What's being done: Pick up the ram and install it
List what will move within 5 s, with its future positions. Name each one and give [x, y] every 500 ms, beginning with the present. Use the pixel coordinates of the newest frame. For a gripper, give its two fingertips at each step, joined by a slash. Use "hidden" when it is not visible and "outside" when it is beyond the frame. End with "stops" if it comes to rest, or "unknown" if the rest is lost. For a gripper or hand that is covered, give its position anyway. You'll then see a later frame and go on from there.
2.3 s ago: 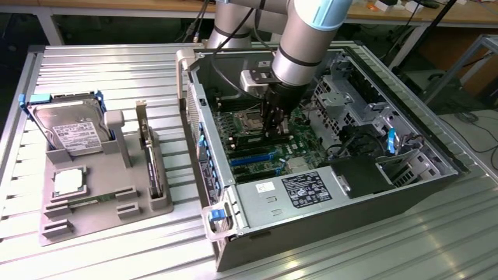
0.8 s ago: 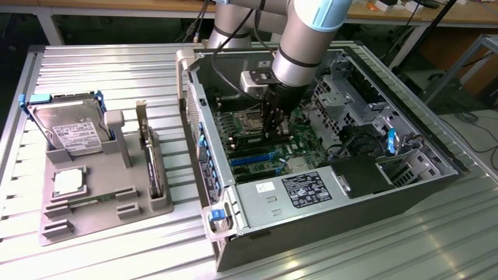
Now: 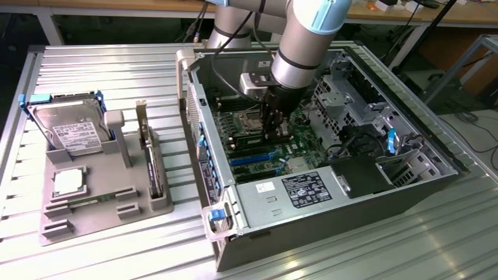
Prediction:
gripper: [255, 152]/[256, 153] [255, 149]/[257, 153] [260, 140]/[260, 140] [260, 140]/[260, 140] [260, 140]/[260, 140] [262, 140]/[262, 140] [266, 141]/[266, 141] [276, 143]/[276, 143] [282, 144]/[282, 145] [282, 146]/[282, 146] [278, 142]/[278, 142]

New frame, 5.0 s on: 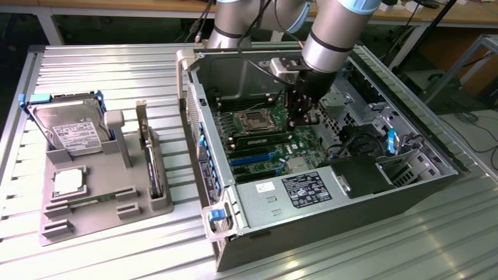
gripper: [278, 142]/[278, 142] [269, 143]/[269, 143] [252, 145]/[252, 146] [238, 147]/[238, 147] [238, 151]/[238, 151] [238, 152]/[238, 152] [243, 148]/[243, 148] [257, 146]/[257, 146] [272, 142]/[272, 142] [279, 130]/[279, 130] [279, 130]/[279, 130]

